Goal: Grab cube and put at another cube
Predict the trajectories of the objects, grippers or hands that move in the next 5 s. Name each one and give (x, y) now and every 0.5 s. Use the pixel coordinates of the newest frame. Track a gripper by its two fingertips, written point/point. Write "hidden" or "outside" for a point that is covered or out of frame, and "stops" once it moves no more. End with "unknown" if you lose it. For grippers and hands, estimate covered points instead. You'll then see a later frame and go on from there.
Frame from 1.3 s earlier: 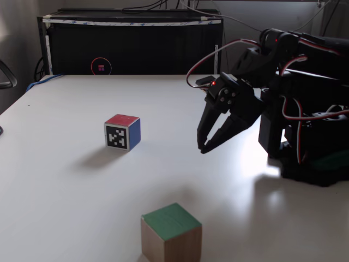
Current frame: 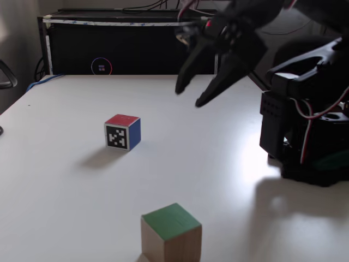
wooden cube with green top: (171, 239) (171, 239) (171, 239) (171, 239) (171, 239) (177, 237) (172, 229) (147, 176) (123, 124) (98, 72) (108, 82)
gripper: (195, 109)/(179, 99) (192, 131)/(158, 127) (190, 185)/(145, 200) (188, 203)/(137, 225) (196, 224)/(147, 254) (195, 239)/outside (186, 238)/(153, 256) (162, 159)/(124, 158) (129, 94)/(96, 83) (107, 91)/(80, 80) (113, 99)/(89, 91)

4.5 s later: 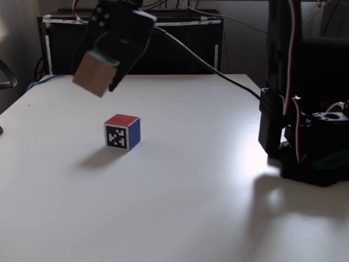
wooden cube with green top: (98, 72) (108, 82) (115, 87) (119, 90) (122, 95) (123, 103) (123, 107) stops
gripper: (107, 91)/(80, 80) (113, 99)/(89, 91) (132, 98)/(109, 92) (133, 104)/(112, 98) (135, 112)/(113, 107) (135, 118)/(112, 113) (139, 121)/(107, 116) (150, 64)/(108, 46) (195, 60)/(178, 31) (197, 153)/(197, 153) (205, 159)/(205, 159)

